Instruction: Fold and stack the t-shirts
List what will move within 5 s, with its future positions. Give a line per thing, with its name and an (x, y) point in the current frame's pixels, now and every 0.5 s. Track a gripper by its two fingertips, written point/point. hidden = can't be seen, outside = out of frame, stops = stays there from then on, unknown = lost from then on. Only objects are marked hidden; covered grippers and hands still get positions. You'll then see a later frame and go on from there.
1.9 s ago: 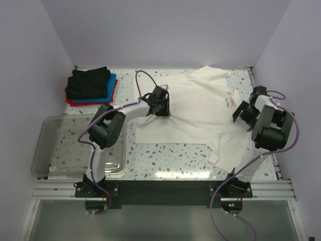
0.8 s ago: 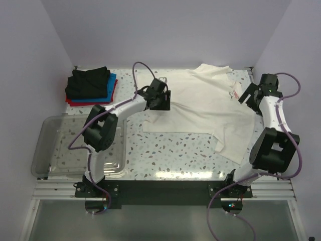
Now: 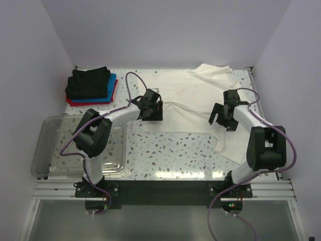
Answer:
robot's left gripper: (152, 119)/(162, 119) (150, 115)/(160, 114) (152, 103)/(162, 103) (135, 112)/(147, 109) (136, 118)/(146, 115) (141, 118)/(147, 117) (143, 121)/(143, 121) (142, 122)/(142, 122) (145, 120)/(145, 120) (145, 120)/(145, 120) (142, 116)/(142, 116)
robot's right gripper: (211, 124)/(226, 130) (210, 125)/(224, 130) (209, 115)/(223, 120) (209, 116)/(224, 121) (213, 116)/(228, 122) (219, 126)/(235, 133) (223, 133)/(238, 142) (227, 145)/(237, 157) (229, 152)/(238, 161) (232, 154)/(235, 158) (239, 147)/(239, 147)

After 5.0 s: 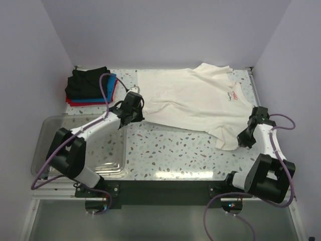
white t-shirt: (199, 103) (194, 104) (194, 104) (192, 103) (190, 100) stops
robot's left gripper: (141, 117)/(141, 117) (137, 123)/(137, 123) (137, 130)/(137, 130) (137, 120)/(137, 120) (133, 114)/(133, 114) (131, 110)/(131, 110) (125, 107)/(138, 103) (140, 109)/(154, 107) (138, 122)/(152, 120) (137, 123)/(151, 121) (136, 124)/(151, 123)
robot's right gripper: (240, 145)/(240, 145) (255, 132)/(255, 132) (258, 133)/(258, 133) (250, 116)/(250, 116) (242, 99)/(242, 99) (238, 95)/(238, 95) (230, 93)/(239, 98) (219, 111)/(225, 114) (219, 113)/(224, 116) (220, 116)/(223, 118) (222, 108)/(222, 108)

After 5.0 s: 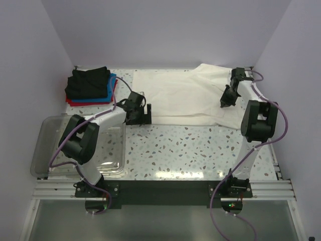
robot's right gripper: (222, 107)/(222, 107) (217, 107)/(218, 107) (217, 115)/(221, 117) (221, 118)/(225, 119) (222, 116)/(223, 117) (222, 116)/(222, 116) (221, 109)/(221, 109) (214, 101)/(214, 101) (209, 95)/(209, 95) (202, 91)/(203, 92) (203, 88)/(212, 94)

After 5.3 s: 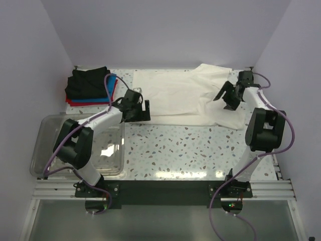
robot's left gripper: (135, 120)/(150, 118) (138, 121)/(152, 119) (139, 126)/(153, 124) (139, 122)/(154, 120) (151, 119)/(165, 118) (165, 124)/(179, 125) (172, 124)/(186, 126) (172, 122)/(186, 123) (172, 117)/(185, 119) (168, 109)/(181, 112) (161, 107)/(175, 110)
robot's right gripper: (214, 100)/(223, 108) (216, 116)/(225, 123) (223, 118)/(233, 125) (227, 113)/(238, 119) (202, 118)/(213, 122) (200, 122)/(211, 126) (200, 122)/(211, 126) (201, 122)/(211, 126) (201, 123)/(211, 126) (201, 123)/(211, 126) (199, 119)/(211, 122)

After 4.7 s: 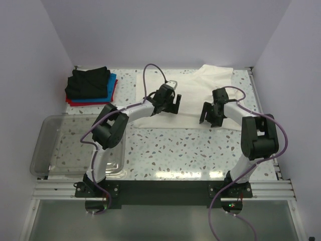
white t-shirt: (193, 100) (193, 101) (194, 104) (196, 109) (195, 118) (195, 121) (194, 122) (194, 124) stops
robot's left gripper: (164, 106)/(178, 109) (157, 112)/(171, 113) (155, 116)/(169, 117) (152, 122)/(166, 123) (147, 134)/(161, 134) (146, 115)/(160, 114) (141, 118)/(156, 118) (141, 121)/(155, 121) (144, 112)/(159, 112) (139, 94)/(154, 91) (138, 94)/(152, 91)
robot's right gripper: (200, 123)/(211, 126) (204, 108)/(216, 112) (216, 112)/(227, 118) (217, 127)/(229, 133) (218, 137)/(231, 144) (220, 113)/(232, 119) (220, 123)/(232, 129) (221, 130)/(233, 137) (229, 114)/(243, 120) (228, 90)/(241, 97) (227, 84)/(240, 90)

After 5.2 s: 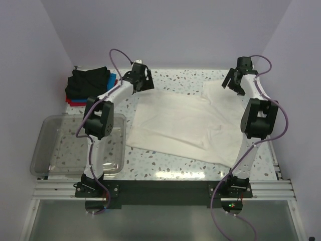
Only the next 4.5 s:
robot's left gripper: (138, 89)/(151, 86) (135, 91)/(148, 87) (135, 90)/(148, 86) (135, 90)/(148, 86) (135, 87)/(148, 83) (137, 90)/(148, 88) (137, 90)/(146, 88) (142, 89)/(145, 89) (145, 88)/(145, 88) (143, 85)/(144, 85)
robot's right gripper: (226, 87)/(238, 93) (226, 88)/(237, 93) (226, 82)/(237, 88) (227, 85)/(234, 89) (231, 89)/(231, 89) (231, 94)/(231, 94) (229, 96)/(230, 97) (229, 97)/(230, 97) (232, 92)/(232, 92) (238, 98)/(238, 98)

